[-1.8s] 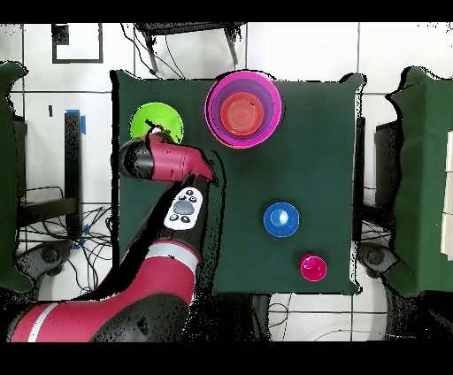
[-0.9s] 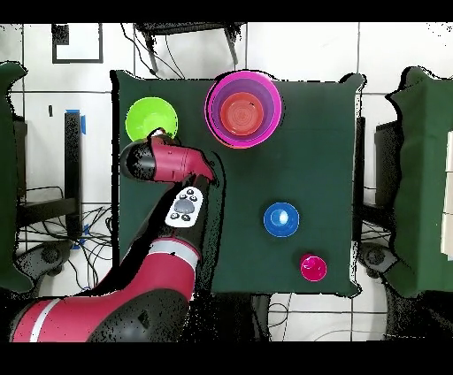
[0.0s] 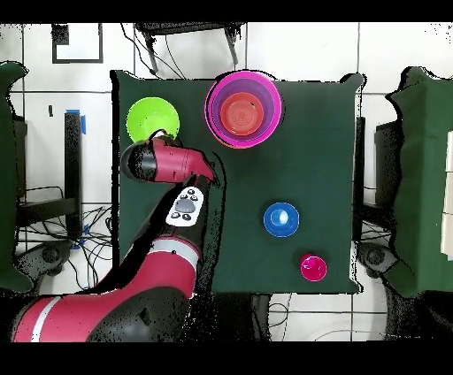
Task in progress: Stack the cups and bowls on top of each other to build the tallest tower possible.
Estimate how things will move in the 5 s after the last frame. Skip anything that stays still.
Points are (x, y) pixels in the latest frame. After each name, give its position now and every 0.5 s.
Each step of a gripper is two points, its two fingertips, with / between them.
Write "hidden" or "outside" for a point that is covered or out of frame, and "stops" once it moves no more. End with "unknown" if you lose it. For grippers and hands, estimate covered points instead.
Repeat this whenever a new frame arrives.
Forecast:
lime green bowl: (153, 122) (155, 119) (157, 120) (180, 120) (188, 119) (168, 128) (162, 131) (164, 128) (169, 126) (187, 121) (219, 112)
gripper: (174, 136)/(183, 146) (176, 136)/(176, 136) (177, 135)/(177, 135) (197, 138)/(197, 138) (206, 140)/(206, 140) (187, 152)/(187, 152) (177, 155)/(177, 155) (184, 151)/(184, 151) (190, 147)/(190, 147) (207, 141)/(207, 141) (243, 132)/(243, 132)

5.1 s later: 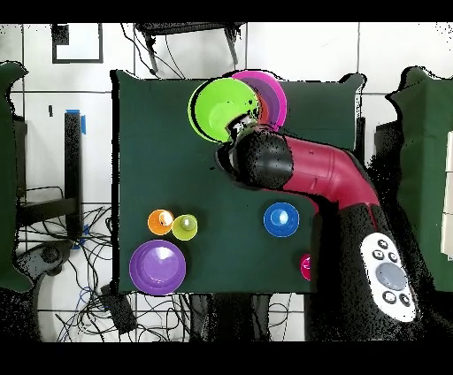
lime green bowl: (225, 110) (225, 109) (220, 109) (225, 106) (228, 99) (235, 94) (246, 94) (253, 99) (249, 102) (243, 100) (238, 105)
gripper: (251, 130)/(251, 130) (251, 128)/(251, 128) (245, 125)/(245, 125) (251, 121)/(251, 121) (256, 113)/(256, 113) (260, 111)/(260, 111) (271, 109)/(271, 109) (277, 115)/(277, 115) (274, 117)/(274, 117) (269, 114)/(269, 114) (263, 120)/(263, 120)

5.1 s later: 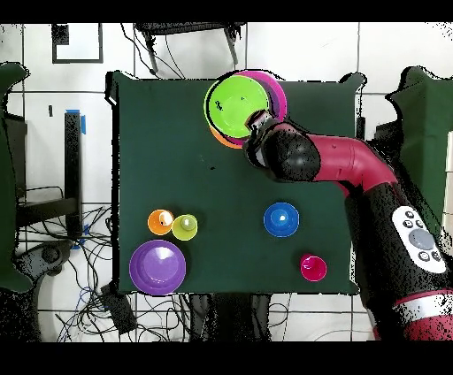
lime green bowl: (237, 107) (241, 109) (244, 110) stops
gripper: (262, 122)/(262, 122) (265, 124)/(265, 124) (266, 124)/(266, 124) (266, 125)/(266, 125) (267, 124)/(267, 124) (269, 123)/(269, 123) (266, 119)/(269, 122) (262, 109)/(271, 120) (266, 104)/(275, 115) (274, 96)/(284, 108) (277, 91)/(288, 103)

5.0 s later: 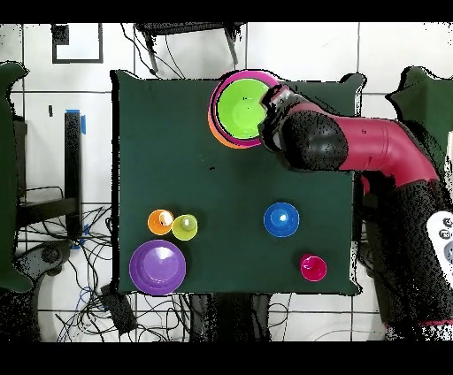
gripper: (278, 90)/(288, 103) (268, 105)/(279, 117) (251, 125)/(263, 137) (240, 141)/(251, 152) (228, 157)/(240, 167) (209, 181)/(221, 190) (202, 197)/(214, 205) (194, 222)/(205, 229) (188, 239)/(199, 245) (189, 259)/(200, 265) (184, 274)/(195, 278)

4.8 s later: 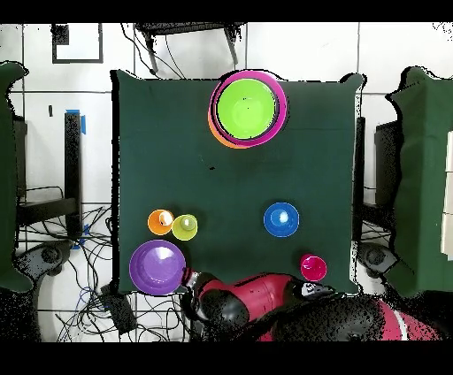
gripper: (187, 269)/(198, 273) (183, 277)/(194, 282) (180, 279)/(190, 284) (169, 275)/(180, 279) (168, 270)/(178, 274) (171, 266)/(181, 270) (180, 257)/(190, 262) (188, 252)/(198, 257) (188, 253)/(198, 258) (184, 267)/(194, 272) (178, 287)/(188, 292)

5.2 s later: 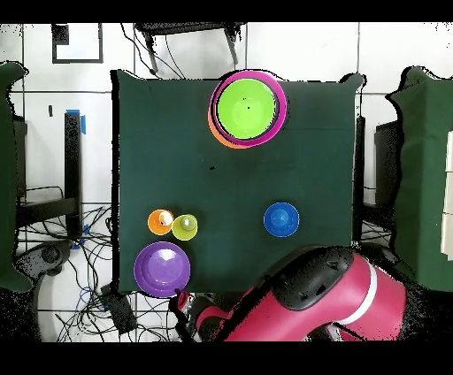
purple bowl: (162, 270) (162, 270) (162, 270) (162, 270) (164, 267) (166, 264) (173, 257) (175, 249) (183, 227) (189, 203) (190, 186)
small yellow-green cup: (185, 227) (185, 227) (185, 227) (185, 227) (185, 227) (185, 227) (190, 218) (209, 206) (214, 209) (214, 210) hidden
gripper: (178, 290)/(188, 294) (180, 282)/(190, 287) (180, 277)/(190, 281) (183, 270)/(192, 274) (186, 272)/(186, 272) (187, 269)/(187, 269) (195, 264)/(195, 264) (197, 262)/(197, 262) (205, 242)/(205, 242) (214, 225)/(214, 225) (217, 192)/(217, 192)

